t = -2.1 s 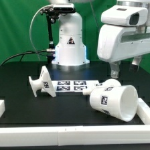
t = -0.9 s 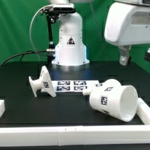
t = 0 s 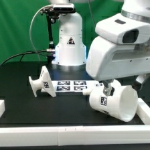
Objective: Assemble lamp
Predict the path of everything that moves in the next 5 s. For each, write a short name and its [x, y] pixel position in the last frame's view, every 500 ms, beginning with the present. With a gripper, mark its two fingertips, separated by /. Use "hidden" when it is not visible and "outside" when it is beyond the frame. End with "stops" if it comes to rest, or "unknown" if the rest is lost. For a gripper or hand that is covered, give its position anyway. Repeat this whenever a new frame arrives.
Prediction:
white lamp shade: [114, 103] [114, 103] [114, 103] [114, 103] [114, 103] [114, 103] [112, 100] [105, 94] [103, 94] [102, 94] [76, 93]
gripper: [110, 94]/[133, 89] [111, 96]/[134, 91] [99, 105]/[125, 101] [100, 103]/[126, 100] [95, 106]/[121, 104] [100, 106]/[118, 105] [104, 105]/[106, 104] [99, 99]/[100, 98] [98, 100]/[99, 99] [97, 101]/[99, 100] [73, 100]/[74, 99]

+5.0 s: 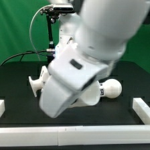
white lamp shade: [76, 93] [68, 96] [60, 98] [36, 97] [26, 98] [26, 98] [26, 97] [28, 99] stops
gripper: [73, 100]/[74, 99] [65, 103]/[66, 101] [52, 101]/[53, 100] [34, 103]/[35, 102] [24, 104]/[25, 103] [20, 109]/[29, 98] [18, 113]/[32, 95] [37, 109]/[52, 92] [53, 99]/[67, 82] [49, 94]/[62, 78] [45, 72]/[58, 58]

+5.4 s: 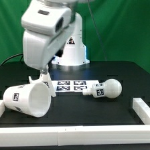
gripper: [45, 70]/[56, 56] [31, 62]/[42, 50] [29, 66]/[37, 55] [25, 66]/[28, 58] [29, 70]/[27, 64] [26, 71]/[25, 65] [35, 80]/[33, 72] [37, 87]/[35, 78] [36, 85]/[35, 80] [36, 83]/[36, 79] [35, 79]/[34, 79]

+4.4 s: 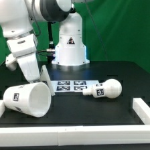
white lamp base: [42, 81] [43, 81] [43, 81] [43, 82] [43, 82] [43, 82] [44, 80] [46, 79] [50, 75] [51, 75] [55, 78]
gripper: [36, 83]/[35, 80] [35, 79]/[35, 79] [34, 79]/[34, 79] [36, 84]/[36, 79] [38, 91]/[38, 81] [38, 91]/[37, 81] [40, 87]/[39, 83] [42, 87]/[40, 83] [49, 83]/[44, 80] [49, 83]/[44, 80] [53, 85]/[46, 83]

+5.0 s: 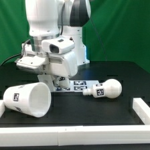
gripper: [53, 85]/[46, 83] [52, 86]/[45, 83] [51, 87]/[44, 84] [55, 88]/[40, 82] [53, 69]/[38, 63] [51, 68]/[36, 63] [45, 61]/[35, 55] [45, 61]/[35, 55] [44, 61]/[37, 55] stops

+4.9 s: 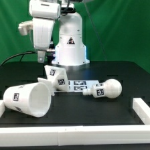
gripper: [43, 61]/[38, 55] [37, 61]/[42, 55] [31, 58]/[50, 55] [27, 59]/[52, 57] [34, 64]/[56, 63] [30, 69]/[50, 68] [33, 71]/[53, 69] [31, 74]/[50, 74] [32, 74]/[51, 75] [33, 75]/[52, 76] [31, 73]/[51, 76]

